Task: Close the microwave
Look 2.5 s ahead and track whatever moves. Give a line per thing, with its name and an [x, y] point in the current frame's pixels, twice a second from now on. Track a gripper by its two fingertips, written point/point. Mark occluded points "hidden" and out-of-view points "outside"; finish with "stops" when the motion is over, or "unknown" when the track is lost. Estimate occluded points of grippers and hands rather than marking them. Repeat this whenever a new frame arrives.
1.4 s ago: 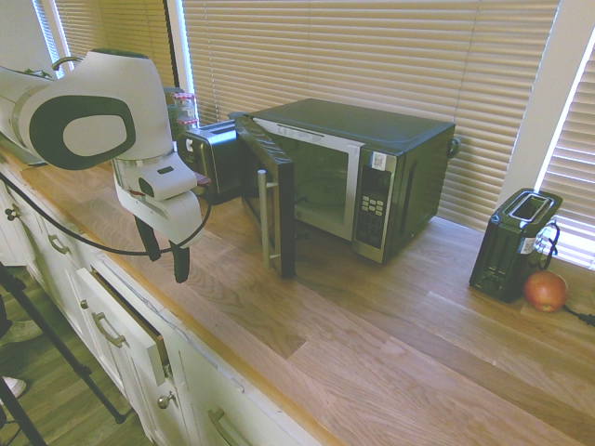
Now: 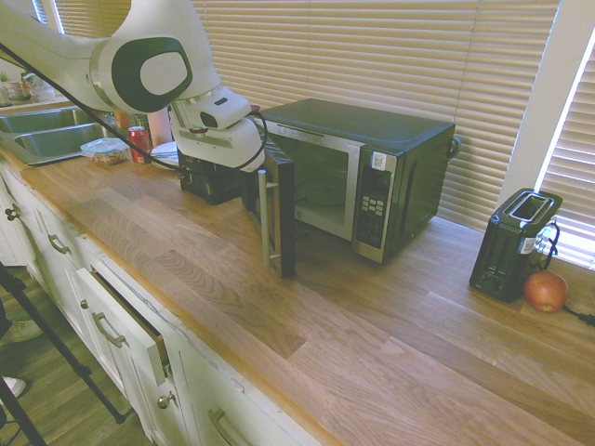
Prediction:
microwave door: [263, 193] [275, 190] [292, 186] [294, 185] stops
gripper: [255, 200]/[229, 191] [284, 184]/[258, 178] [310, 164]/[284, 159] [323, 170]/[297, 166] [282, 183]/[257, 177] [225, 215]/[200, 204]

